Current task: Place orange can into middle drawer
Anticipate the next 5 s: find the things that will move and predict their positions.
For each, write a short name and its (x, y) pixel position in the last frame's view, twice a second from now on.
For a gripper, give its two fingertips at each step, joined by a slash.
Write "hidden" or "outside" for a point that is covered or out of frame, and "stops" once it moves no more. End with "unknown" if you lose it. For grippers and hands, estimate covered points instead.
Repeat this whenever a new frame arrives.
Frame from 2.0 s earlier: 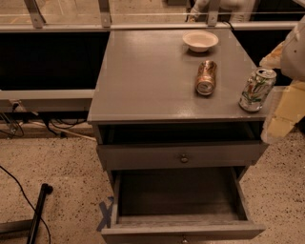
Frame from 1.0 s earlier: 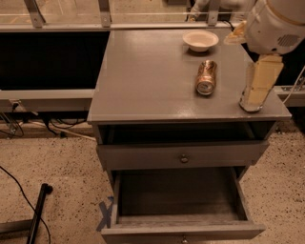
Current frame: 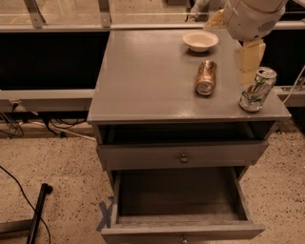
orange can: (206, 78) (206, 78) (206, 78) (206, 78) (206, 78) (207, 78) (210, 80) (200, 83) (190, 90) (189, 97) (188, 100)
robot gripper: (203, 28)/(243, 89) (198, 27)/(242, 77) (194, 30)/(244, 70) (190, 49)/(243, 75) (190, 62)/(240, 80) (193, 72)/(233, 84) (197, 81)/(221, 89) (190, 78)/(209, 88) (184, 81)/(200, 92) (182, 87)/(196, 96) (180, 89)/(193, 96)

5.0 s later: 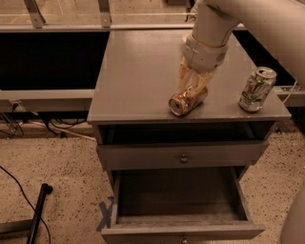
orange can: (188, 100) (188, 99) (185, 97) (188, 98) (183, 95) (184, 96) (183, 96) (183, 100) (183, 106) (204, 123) (221, 142)
robot gripper: (180, 89)/(193, 96) (179, 88)/(194, 98) (176, 86)/(197, 102) (166, 73)/(210, 105) (163, 70)/(212, 106) (165, 77)/(206, 109) (173, 90)/(195, 110) (173, 93)/(193, 113) (175, 97)/(195, 120) (196, 112)/(215, 137) (213, 132)/(230, 156)

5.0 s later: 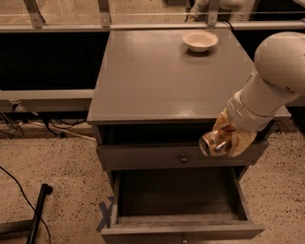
orange can: (221, 142) (216, 150) (201, 172) (192, 189) (197, 193) (207, 197) (212, 196) (211, 190) (211, 190) (207, 198) (206, 201)
robot gripper: (213, 132)/(230, 156) (209, 139)/(223, 165) (198, 162)/(205, 188) (191, 178)/(195, 203) (195, 183)/(201, 208) (206, 187)/(211, 211) (213, 186)/(215, 209) (212, 179)/(214, 201) (212, 179)/(214, 201) (208, 187)/(210, 209) (207, 191)/(210, 213)

